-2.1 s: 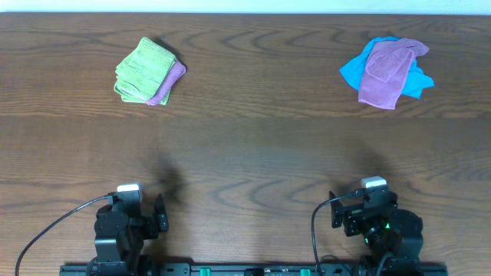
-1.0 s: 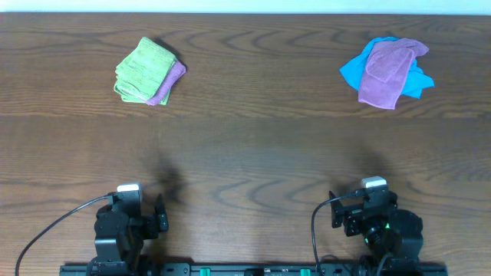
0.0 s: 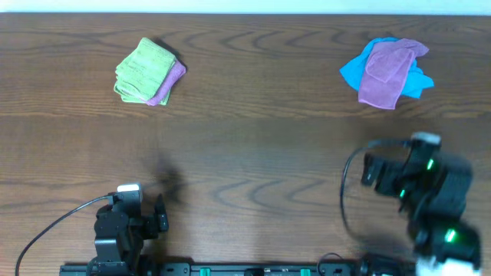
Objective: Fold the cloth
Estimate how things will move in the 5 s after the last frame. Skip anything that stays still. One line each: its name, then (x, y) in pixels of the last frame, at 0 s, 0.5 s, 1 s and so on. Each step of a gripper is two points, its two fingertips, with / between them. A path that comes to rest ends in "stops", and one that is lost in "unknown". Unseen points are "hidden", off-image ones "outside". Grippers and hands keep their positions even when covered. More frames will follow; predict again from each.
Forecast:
purple cloth: (388, 71) (388, 71) (388, 71) (388, 71) (388, 71) (387, 71) (378, 67) (340, 72) (248, 117) (219, 145) (249, 131)
robot's right gripper: (368, 151)/(410, 160) (391, 76)/(433, 86) (391, 57)/(430, 65) (378, 67)/(405, 74) (380, 66)/(394, 71) (381, 75)/(383, 76) (380, 57)/(380, 57) (336, 68)/(336, 68) (238, 112)/(238, 112) (232, 116)/(232, 116) (298, 91)/(333, 89)

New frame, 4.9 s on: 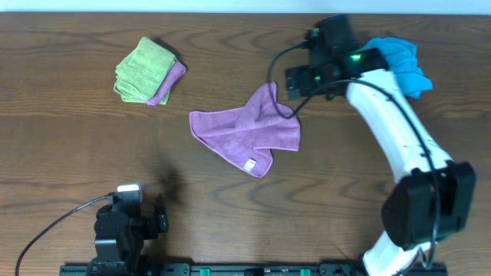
purple cloth: (249, 132) (249, 130) (249, 130) (249, 130) (252, 127) (258, 121) (263, 116) stops
robot's left gripper: (122, 199)/(160, 197) (122, 199)/(160, 197) (122, 199)/(160, 197) (122, 199)/(160, 197) (122, 199)/(160, 197) (122, 199)/(160, 197) (127, 181)/(165, 180) (148, 147)/(182, 147) (181, 127)/(203, 118) (209, 150)/(226, 128) (247, 154)/(262, 131)
robot's right gripper: (290, 86)/(326, 82) (296, 125)/(321, 126) (289, 138)/(307, 139) (288, 136)/(301, 137) (297, 132)/(297, 132) (281, 93)/(305, 88) (323, 104)/(347, 109) (322, 102)/(340, 108) (319, 92)/(332, 98) (316, 94)/(327, 101) (315, 96)/(325, 103)

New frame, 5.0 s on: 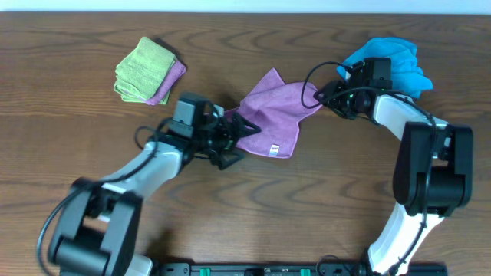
purple cloth: (264, 116) (264, 116) (264, 116) (264, 116) (264, 116) (264, 115) (264, 113) (262, 110) (261, 110) (265, 114) (265, 130)
robot's left gripper: (247, 154)/(262, 131) (267, 165)/(281, 140) (271, 167)/(285, 143) (277, 164)/(290, 145) (278, 158)/(290, 143) (284, 151)/(289, 145) (280, 150)/(281, 149) (268, 147)/(269, 146) (267, 148)/(268, 147) (231, 145)/(231, 144) (226, 160)/(227, 160)
robot's right gripper: (315, 96)/(325, 103) (315, 97)/(325, 104) (314, 97)/(324, 104) (314, 97)/(323, 104) (313, 98)/(322, 105) (312, 98)/(321, 105) (311, 100)/(321, 109) (313, 97)/(324, 104) (315, 103)/(315, 103) (326, 115)/(326, 115) (325, 147)/(325, 147)

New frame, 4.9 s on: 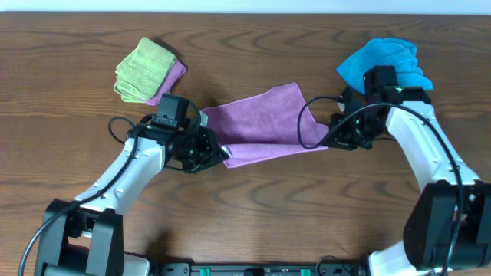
purple cloth: (265, 128) (264, 139) (266, 134) (264, 128) stops
robot's left gripper: (227, 157)/(227, 157) (224, 168)/(224, 168) (221, 157)/(222, 157) (211, 134)/(212, 134) (212, 123)/(213, 123) (208, 120)/(209, 120) (208, 122)/(209, 122) (194, 120)/(210, 111) (206, 104)/(206, 104) (223, 117)/(223, 117) (226, 128)/(227, 128)
robot's right gripper: (324, 143)/(324, 143) (326, 172)/(326, 172) (325, 143)/(325, 143) (310, 120)/(310, 120) (310, 112)/(310, 112) (304, 106)/(304, 106) (302, 108)/(308, 108) (300, 112)/(317, 111) (300, 97)/(329, 99) (312, 111)/(334, 121) (307, 123)/(325, 136)

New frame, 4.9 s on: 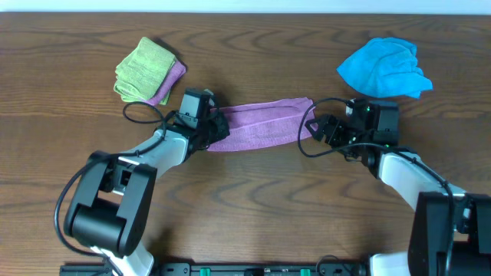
purple cloth: (262, 126) (261, 125) (260, 125) (259, 124) (259, 121) (251, 118) (244, 120) (239, 123) (237, 124) (234, 124) (232, 125)
robot's left gripper: (227, 126)/(228, 126) (225, 127)/(226, 127) (225, 127)/(226, 127) (225, 130)/(225, 130) (226, 126)/(226, 126) (226, 125)/(226, 125) (212, 112)/(212, 112) (190, 99)/(190, 98) (183, 96)/(183, 95) (177, 94)/(177, 94) (169, 90)/(169, 89)
robot's right gripper: (307, 123)/(325, 135) (302, 120)/(319, 133) (294, 115)/(308, 126) (300, 113)/(302, 114) (299, 105)/(299, 105) (278, 92)/(278, 92) (250, 102)/(250, 102) (241, 108)/(241, 108) (232, 107)/(232, 107) (220, 120)/(226, 116) (203, 133)/(215, 124)

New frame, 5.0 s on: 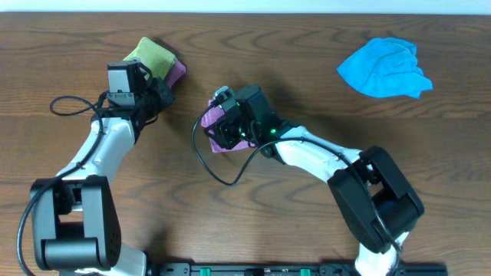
robot's left gripper: (169, 90)/(169, 89) (165, 90)/(165, 89) (164, 90)/(165, 89) (164, 89)/(165, 89) (164, 87)/(165, 87) (163, 87)/(165, 86) (146, 99)/(171, 80) (161, 125)/(184, 103) (182, 151)/(200, 128) (191, 156)/(207, 133) (206, 151)/(220, 129)
robot's right gripper: (203, 133)/(215, 124) (200, 139)/(212, 130) (211, 124)/(222, 117) (216, 133)/(221, 130) (203, 150)/(208, 146) (200, 145)/(212, 138) (210, 95)/(237, 82) (293, 107)/(328, 94) (318, 172)/(354, 161) (318, 176)/(353, 169) (318, 176)/(352, 170)

